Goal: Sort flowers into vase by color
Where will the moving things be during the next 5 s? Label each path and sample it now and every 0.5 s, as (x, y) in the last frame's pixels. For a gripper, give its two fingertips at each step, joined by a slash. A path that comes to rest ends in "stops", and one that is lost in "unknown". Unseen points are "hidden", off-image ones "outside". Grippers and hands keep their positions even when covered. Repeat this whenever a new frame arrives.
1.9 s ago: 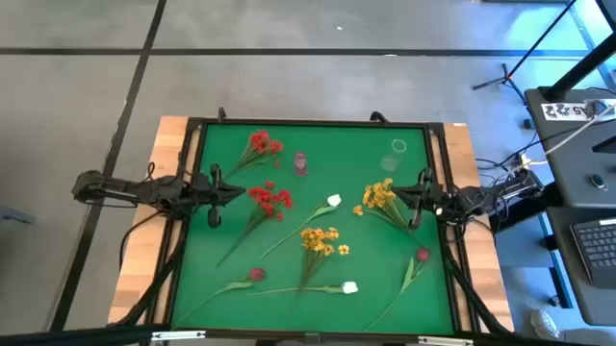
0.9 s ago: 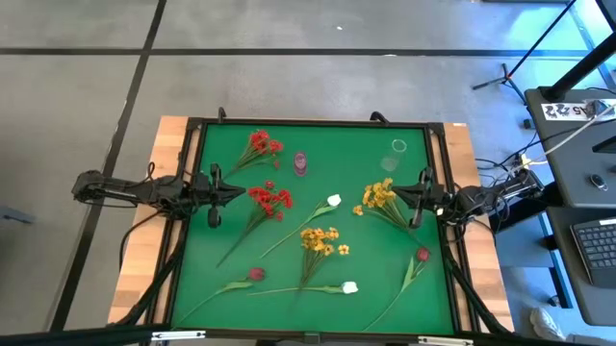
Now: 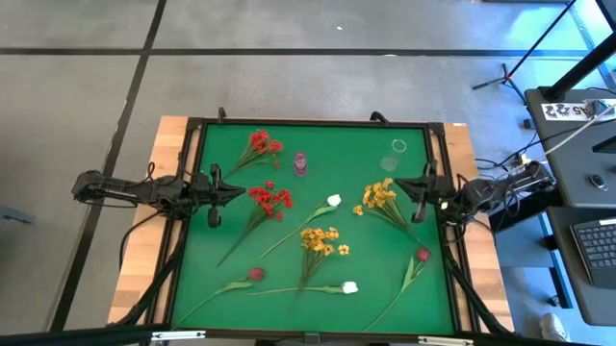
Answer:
yellow flower bunch: (383, 202) (383, 202) (383, 202) (383, 202) (383, 202) (383, 202) (383, 202) (384, 201) (384, 199) (379, 188) (373, 176)
robot's right gripper: (394, 181)/(394, 180) (389, 187)/(389, 186) (389, 200)/(391, 193) (389, 197)/(393, 188) (396, 212)/(400, 204) (401, 221)/(408, 211) (397, 228)/(405, 218) (397, 226)/(405, 216) (400, 225)/(404, 219) (395, 216)/(396, 214) (382, 202)/(383, 201)

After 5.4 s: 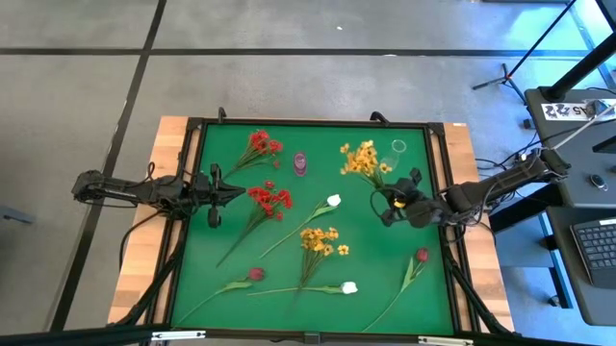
yellow flower bunch: (368, 166) (376, 158) (385, 154) (394, 140) (401, 126) (405, 117) (405, 109) (403, 102) (401, 106) (399, 114) (398, 120)
robot's right gripper: (376, 186)/(376, 185) (381, 174)/(381, 173) (390, 166)/(390, 165) (389, 159)/(389, 158) (395, 143)/(395, 142) (397, 137)/(397, 136) (405, 125)/(406, 124) (401, 118)/(402, 117) (395, 121)/(396, 121) (396, 130)/(401, 126) (397, 137)/(407, 129)

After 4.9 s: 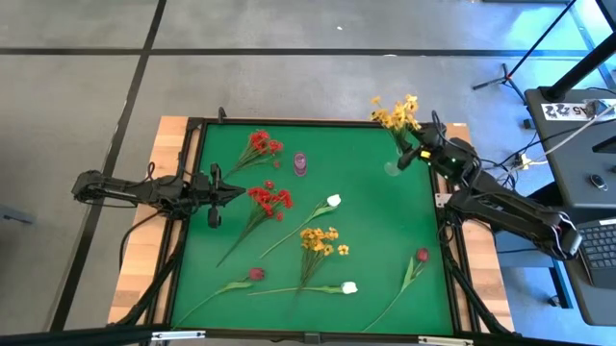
robot's right gripper: (396, 134)/(406, 127) (401, 139)/(411, 131) (398, 163)/(402, 154) (400, 174)/(401, 163) (391, 188)/(392, 175) (384, 210)/(386, 198) (384, 221)/(384, 209) (384, 221)/(383, 208) stops

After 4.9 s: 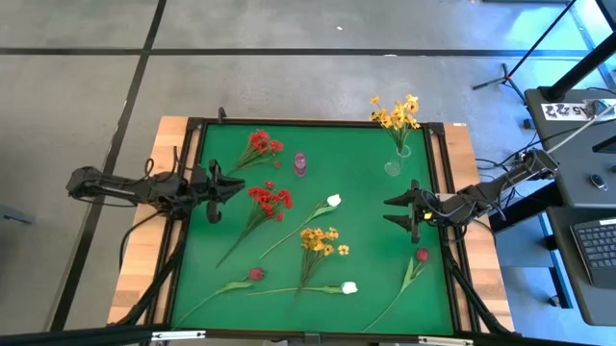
yellow flower bunch: (317, 250) (317, 250) (317, 250) (317, 250) (317, 250) (317, 249) (321, 249) (327, 250) (333, 251) stops
robot's left gripper: (246, 182)/(246, 186) (261, 196)/(261, 203) (283, 223)/(282, 231) (292, 255)/(293, 261) (307, 263)/(309, 269) (306, 266)/(308, 272) (308, 261)/(310, 266) (315, 264)/(315, 264) (316, 242)/(316, 242) (309, 263)/(309, 266) (306, 255)/(308, 267)

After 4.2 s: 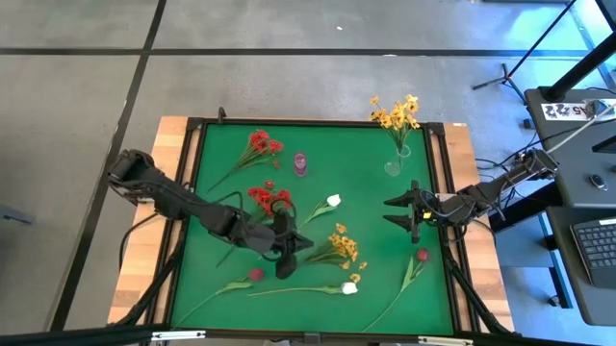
yellow flower bunch: (335, 252) (335, 251) (335, 249) (335, 248) (345, 233) (346, 204) (357, 197) (365, 189) (365, 178) (369, 176) (372, 178)
robot's left gripper: (312, 247)/(312, 247) (307, 261)/(308, 269) (305, 254)/(307, 266) (305, 251)/(306, 254) (316, 242)/(316, 242) (312, 216)/(312, 217) (335, 218)/(335, 218) (340, 202)/(340, 202) (342, 191)/(342, 191) (346, 196)/(346, 196) (346, 196)/(346, 198)
robot's right gripper: (383, 216)/(384, 203) (383, 216)/(384, 203) (383, 216)/(384, 203) (383, 216)/(384, 203) (383, 216)/(384, 203) (389, 210)/(389, 196) (385, 209)/(386, 195) (380, 210)/(380, 193) (367, 197)/(368, 180) (347, 195)/(347, 179) (344, 191)/(344, 189)

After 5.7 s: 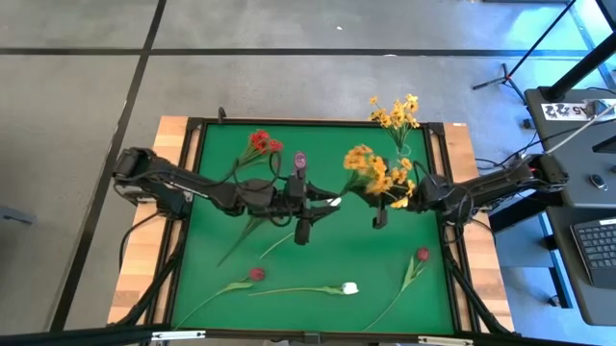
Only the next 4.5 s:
yellow flower bunch: (374, 175) (404, 162) (413, 152) (422, 142) (431, 132) (425, 135) (422, 138) (420, 139) (417, 137) (415, 136)
robot's left gripper: (337, 195)/(338, 207) (320, 189)/(323, 200) stops
robot's right gripper: (350, 186)/(350, 184) (384, 171)/(384, 170) (408, 153)/(409, 153) (417, 141)/(418, 140) (423, 139)/(424, 138) (418, 141)/(419, 140) (408, 144)/(409, 143) stops

